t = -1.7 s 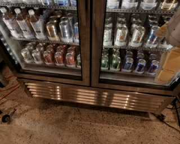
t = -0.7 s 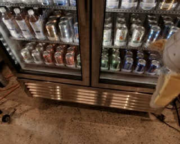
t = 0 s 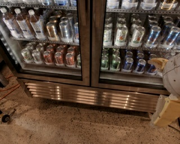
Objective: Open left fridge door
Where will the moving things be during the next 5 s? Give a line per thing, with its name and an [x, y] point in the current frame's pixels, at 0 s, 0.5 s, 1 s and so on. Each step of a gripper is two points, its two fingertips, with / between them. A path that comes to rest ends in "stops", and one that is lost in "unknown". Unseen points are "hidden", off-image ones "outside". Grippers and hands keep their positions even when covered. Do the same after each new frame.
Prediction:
robot gripper with yellow fingers: [148, 62]/[153, 125] [133, 55]/[137, 122] [128, 52]/[132, 121] [127, 52]/[132, 120] [136, 55]/[145, 118] [130, 55]/[146, 118] [128, 55]/[146, 118] [112, 56]/[131, 123] [105, 57]/[125, 124] [102, 59]/[126, 123] [100, 60]/[125, 122]

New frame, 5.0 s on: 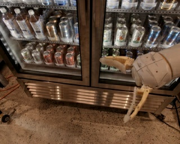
steel-framed glass fridge door: [47, 39] [47, 39] [47, 39] [47, 39] [47, 39] [47, 39] [47, 39] [48, 41] [48, 42] [48, 45] [48, 49]
robot gripper with yellow fingers: [100, 60]/[125, 122] [104, 60]/[123, 122] [107, 60]/[121, 123] [109, 61]/[121, 122] [108, 66]/[122, 117] [108, 62]/[121, 116] [108, 59]/[121, 116] [109, 55]/[122, 114] [110, 51]/[123, 113] [111, 48]/[124, 112] [110, 48]/[123, 112]

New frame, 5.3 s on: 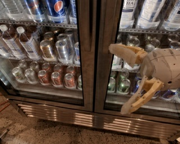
robot gripper with yellow fingers: [110, 48]/[123, 112] [109, 39]/[119, 100] [108, 31]/[116, 88] [106, 33]/[113, 85] [105, 35]/[110, 84] [96, 32]/[97, 79] [90, 31]/[90, 77] [90, 31]/[90, 77] [92, 30]/[88, 76] [93, 29]/[86, 76] [92, 29]/[83, 78]

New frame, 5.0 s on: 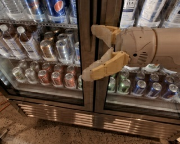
steel-framed glass fridge door: [48, 52] [48, 52] [48, 52] [48, 52] [48, 52] [50, 51] [56, 50] [57, 50] [57, 50] [56, 51] [52, 51]
robot gripper with yellow fingers: [92, 29]/[83, 78] [92, 28]/[81, 80] [94, 31]/[83, 78] [94, 30]/[82, 76] [92, 24]/[75, 68] [95, 26]/[76, 70] [102, 25]/[76, 69] [102, 25]/[75, 64] [102, 25]/[76, 53] [87, 33]/[79, 44] [81, 38]/[80, 42]

